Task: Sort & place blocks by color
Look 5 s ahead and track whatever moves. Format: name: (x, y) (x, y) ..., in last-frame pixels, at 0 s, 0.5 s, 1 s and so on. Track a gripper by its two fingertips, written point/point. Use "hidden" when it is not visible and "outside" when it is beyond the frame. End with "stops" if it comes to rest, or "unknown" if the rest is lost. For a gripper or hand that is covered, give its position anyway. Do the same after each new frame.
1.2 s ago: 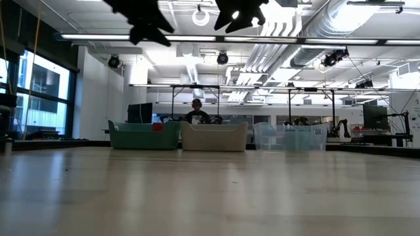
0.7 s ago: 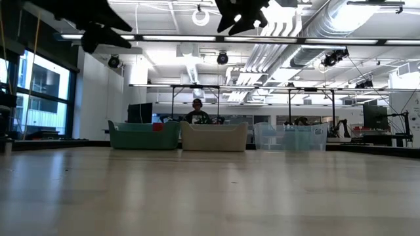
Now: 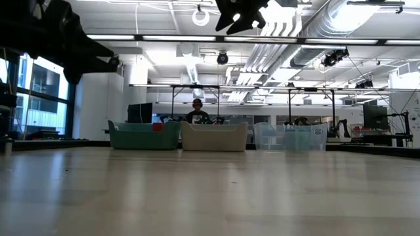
robot's left gripper: (115, 63)/(114, 55) (115, 73)/(115, 65) stops
robot's right gripper: (216, 30)/(226, 33) (221, 16)/(231, 21) (261, 3)/(268, 10) outside/(283, 6) outside/(313, 14) (338, 20)/(330, 37) (343, 33)/(331, 50) (339, 46)/(328, 63) stops

